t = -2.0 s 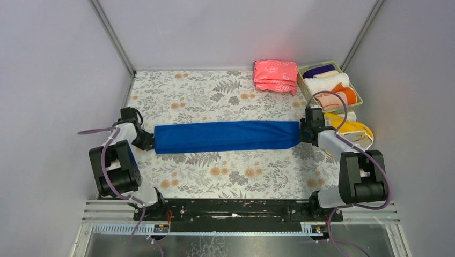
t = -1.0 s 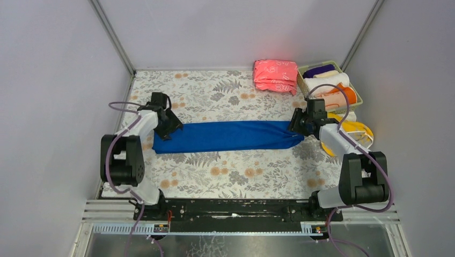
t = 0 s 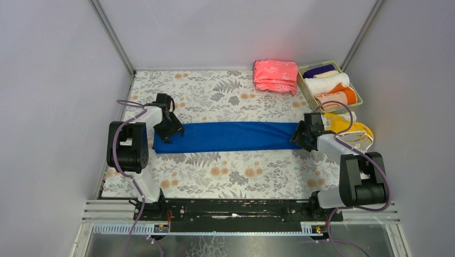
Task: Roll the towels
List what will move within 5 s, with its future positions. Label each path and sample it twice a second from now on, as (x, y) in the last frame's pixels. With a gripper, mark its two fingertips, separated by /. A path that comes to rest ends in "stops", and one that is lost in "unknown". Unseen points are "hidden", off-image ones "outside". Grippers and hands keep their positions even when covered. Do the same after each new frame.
robot's left gripper: (170, 142)/(180, 135) (167, 142)/(177, 136) (164, 142)/(175, 135) (163, 143)/(175, 136) (163, 143)/(175, 136) (161, 145)/(173, 138) (155, 140)/(167, 130) (152, 154)/(159, 145) (154, 152)/(155, 151) (148, 153)/(149, 152) (153, 145)/(161, 138)
robot's right gripper: (292, 141)/(301, 146) (300, 145)/(310, 150) (294, 140)/(302, 144) (299, 147)/(304, 149) (302, 149)/(302, 149) (305, 151)/(305, 151) (300, 142)/(307, 144) (287, 131)/(293, 134) (286, 138)/(293, 141) (286, 137)/(293, 141) (276, 136)/(284, 138)

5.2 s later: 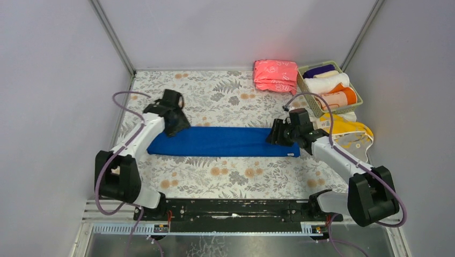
robot's left gripper: (175, 134)/(186, 128) (218, 129)/(228, 126) (219, 129)/(229, 126) (216, 130)/(228, 127) (212, 143)/(225, 141) (212, 144)/(224, 141) (210, 142)/(224, 138) (201, 150)/(215, 145) (192, 148)/(209, 142) (167, 128)/(187, 122) (163, 131)/(184, 125)
robot's right gripper: (266, 140)/(274, 142) (255, 147)/(263, 148) (258, 155)/(266, 155) (263, 148)/(272, 148) (275, 133)/(284, 134) (279, 130)/(288, 132) (276, 135)/(284, 138) (280, 152)/(289, 155) (287, 142)/(298, 145) stops

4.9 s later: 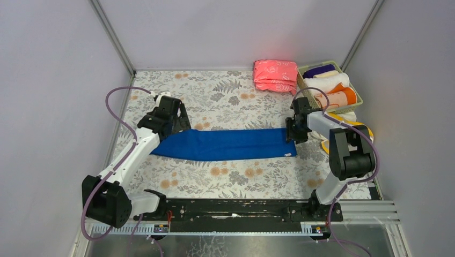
blue towel: (224, 145) (224, 145) (253, 135) (252, 135) (241, 137) (235, 138) stops
robot's left gripper: (163, 131)/(184, 125) (162, 131)/(183, 125) (158, 132)/(179, 125) (161, 135)/(182, 127) (166, 138)/(186, 131) (173, 142)/(191, 136) (175, 144)/(191, 139) (176, 145)/(191, 139) (176, 144)/(191, 139) (195, 143)/(209, 139) (196, 147)/(209, 142)
robot's right gripper: (287, 143)/(295, 143) (289, 142)/(289, 142) (325, 112)/(325, 112) (304, 109)/(304, 109) (244, 122)/(244, 122) (219, 127)/(219, 127) (207, 133)/(207, 133) (203, 137)/(203, 137) (205, 143)/(210, 143) (245, 141)/(251, 141) (262, 140)/(266, 142)

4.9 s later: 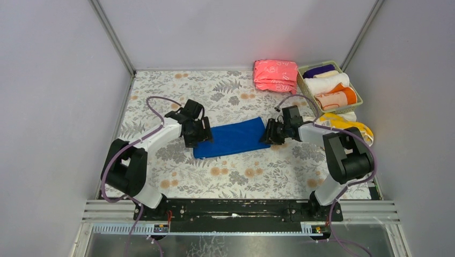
blue towel: (232, 138) (234, 139) (234, 139) (233, 139) (232, 138) (231, 140) (230, 141) (229, 142) (227, 142) (224, 144) (221, 146)
robot's left gripper: (198, 146)/(212, 141) (196, 141)/(207, 135) (197, 134)/(203, 130) (195, 130)/(204, 123) (201, 155)/(208, 149) (190, 156)/(199, 148) (199, 137)/(208, 129) (197, 143)/(205, 135) (198, 131)/(210, 123) (203, 117)/(219, 113) (198, 128)/(209, 124)
robot's right gripper: (259, 141)/(264, 142) (259, 126)/(264, 128) (255, 119)/(258, 122) (262, 117)/(265, 120) (259, 139)/(263, 142) (261, 140)/(264, 142) (252, 119)/(256, 121) (254, 120)/(257, 123) (256, 136)/(259, 139) (246, 163)/(252, 163) (243, 158)/(248, 157)

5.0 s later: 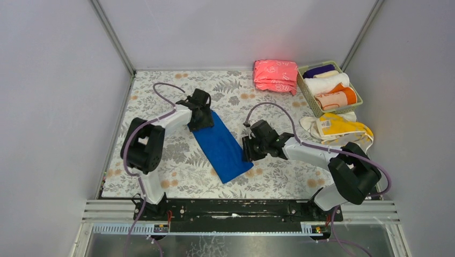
blue towel: (221, 146) (226, 143) stops
robot's left gripper: (198, 129)/(209, 126) (220, 119)/(233, 120) (217, 107)/(235, 107) (220, 153)/(231, 152) (212, 153)/(224, 152) (194, 154)/(209, 148) (192, 168)/(206, 160) (196, 165)/(208, 158) (198, 164)/(207, 158) (198, 164)/(205, 160) (201, 162)/(203, 161)
robot's right gripper: (243, 159)/(248, 158) (233, 172)/(238, 170) (237, 167)/(244, 163) (240, 171)/(244, 169) (237, 178)/(241, 176) (225, 171)/(232, 163) (223, 176)/(227, 168) (223, 178)/(227, 170) (225, 176)/(229, 168) (225, 178)/(228, 170) (226, 178)/(227, 173)

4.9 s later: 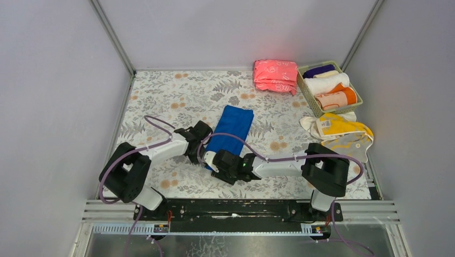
robot's left gripper: (201, 162)/(203, 161) (198, 161)/(200, 160) (186, 160)/(193, 156) (176, 166)/(189, 155) (185, 165)/(198, 154) (193, 166)/(199, 161) (190, 164)/(196, 159) (184, 162)/(198, 151) (184, 173)/(196, 162) (189, 175)/(200, 164) (193, 168)/(204, 158)
robot's right gripper: (226, 178)/(228, 172) (224, 176)/(224, 176) (221, 172)/(221, 172) (223, 172)/(223, 172) (224, 173)/(224, 173) (224, 172)/(224, 172) (223, 168)/(223, 168) stops

